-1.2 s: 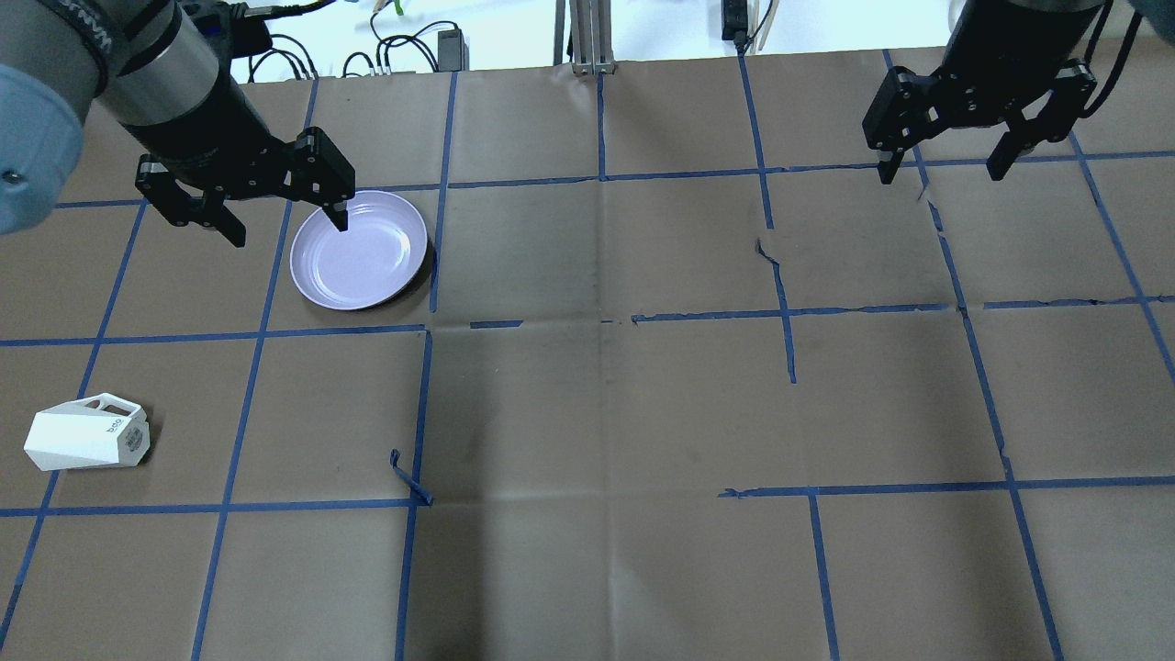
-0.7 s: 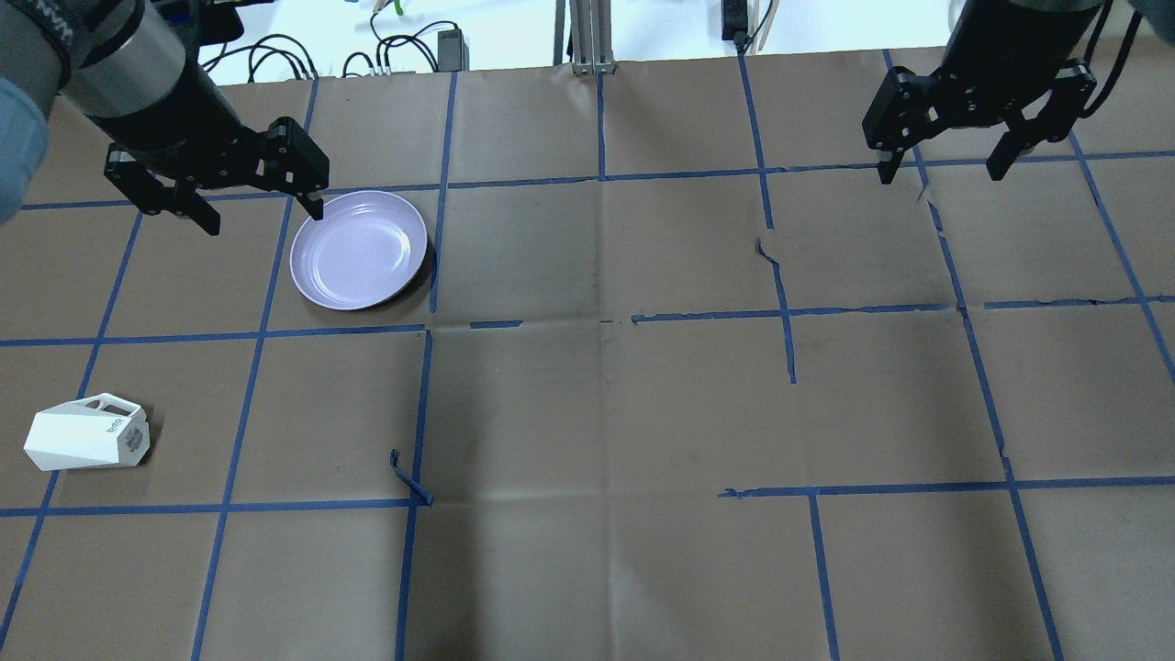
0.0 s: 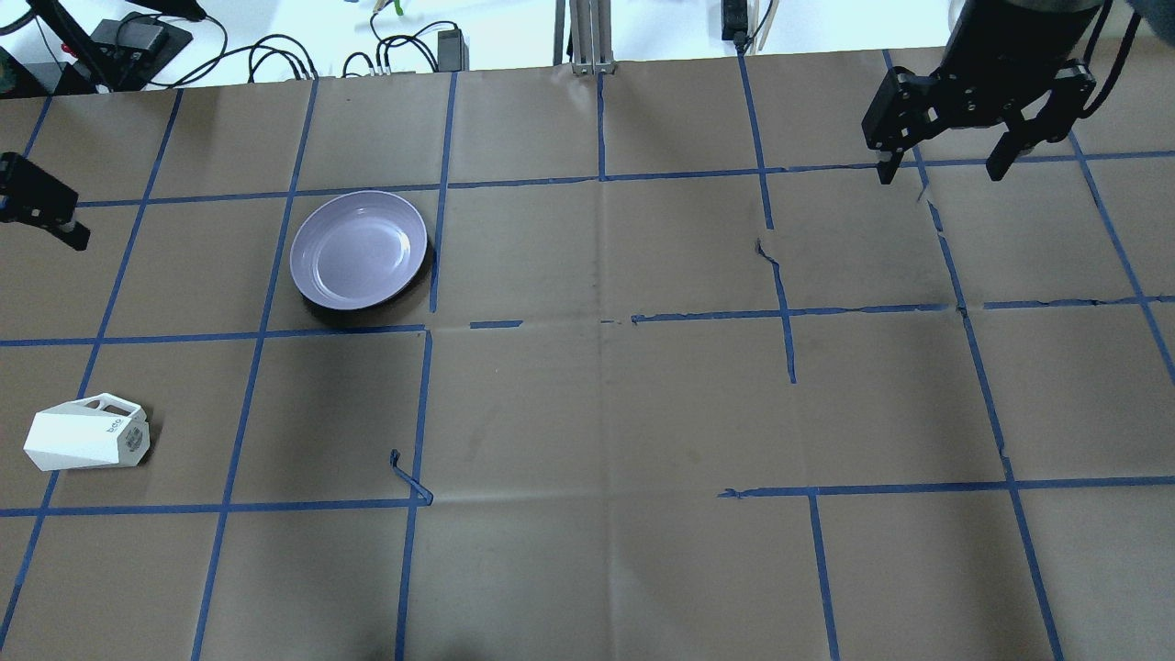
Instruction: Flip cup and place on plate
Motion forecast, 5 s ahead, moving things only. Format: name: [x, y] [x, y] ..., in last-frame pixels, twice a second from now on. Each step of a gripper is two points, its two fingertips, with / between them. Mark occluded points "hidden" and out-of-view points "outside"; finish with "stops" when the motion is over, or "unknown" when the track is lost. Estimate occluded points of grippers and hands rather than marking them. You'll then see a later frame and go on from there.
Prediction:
white angular cup: [86, 433] [86, 433] [86, 433] [86, 433] [86, 433] [89, 429] [103, 399] [125, 335] [148, 271] [253, 221] [305, 225]
robot's left gripper: outside/[87, 241] outside outside outside/[4, 405] [34, 424]/[34, 422] [61, 423]/[60, 422] [52, 392]/[52, 392] [62, 313]/[63, 313] [166, 234]/[167, 234] [266, 207]/[268, 208] [323, 220]/[325, 221]

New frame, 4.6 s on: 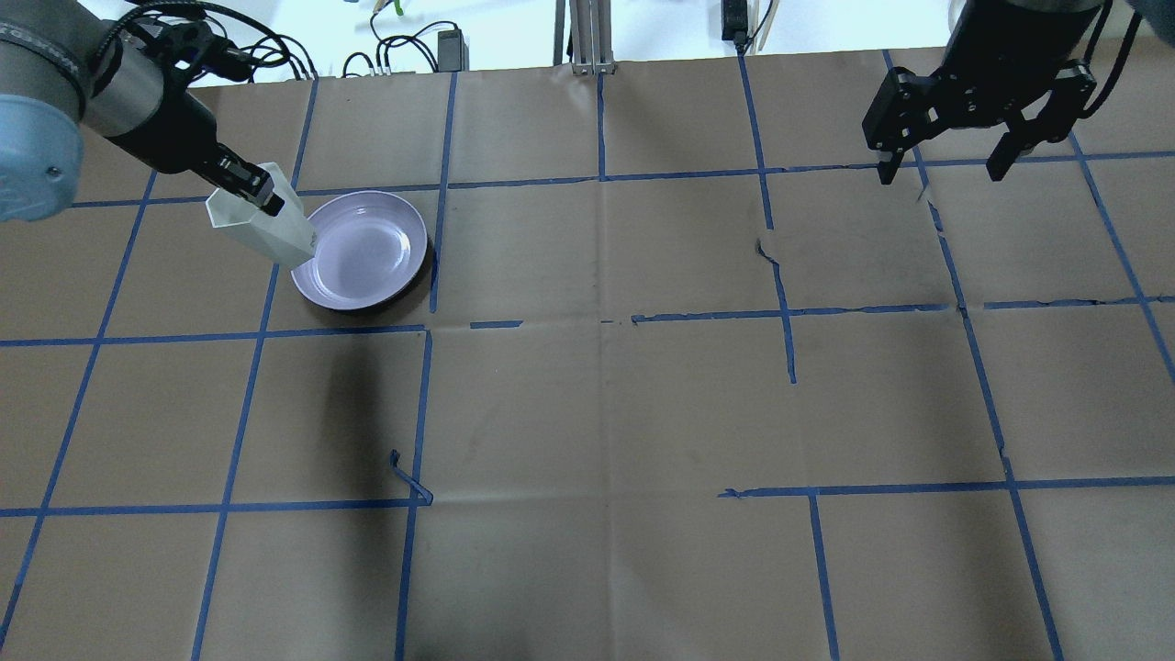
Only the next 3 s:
white angular cup: [261, 219] [310, 226] [347, 233] stops
robot's left gripper: [273, 208]/[275, 209] [328, 220]/[330, 222] [360, 226]/[363, 228] [345, 213]/[371, 230] [308, 182]/[370, 204] [283, 181]/[365, 189] [252, 196]/[345, 197]

